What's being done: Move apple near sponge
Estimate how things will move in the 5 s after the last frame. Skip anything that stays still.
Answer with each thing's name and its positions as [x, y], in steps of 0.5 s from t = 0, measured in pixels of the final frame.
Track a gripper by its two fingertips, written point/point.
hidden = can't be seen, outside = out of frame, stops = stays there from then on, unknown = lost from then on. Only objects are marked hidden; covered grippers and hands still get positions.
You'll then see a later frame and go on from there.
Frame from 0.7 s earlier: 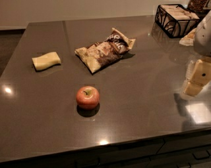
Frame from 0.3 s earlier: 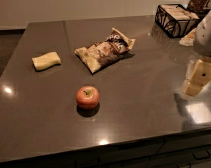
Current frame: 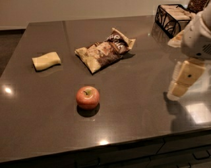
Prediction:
red apple: [88, 98] [88, 98] [88, 98] [88, 98] [88, 98] [88, 98] [86, 96] [83, 94] [80, 92] [71, 79] [63, 71]
robot gripper: [172, 98]/[169, 44] [144, 100]/[142, 48] [123, 107]/[122, 56] [109, 116]/[108, 66] [100, 123]/[99, 73] [94, 125]/[92, 75] [89, 120]/[88, 77] [84, 113]/[84, 79] [79, 105]/[80, 81] [68, 91]/[71, 68] [60, 82]/[63, 61]

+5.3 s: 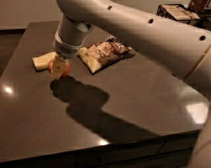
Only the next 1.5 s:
red apple: [59, 68] [54, 68] [51, 67] [50, 67]
robot gripper: [55, 77]/[59, 57] [49, 77]/[55, 58] [45, 76]/[52, 58] [44, 76]/[51, 58]

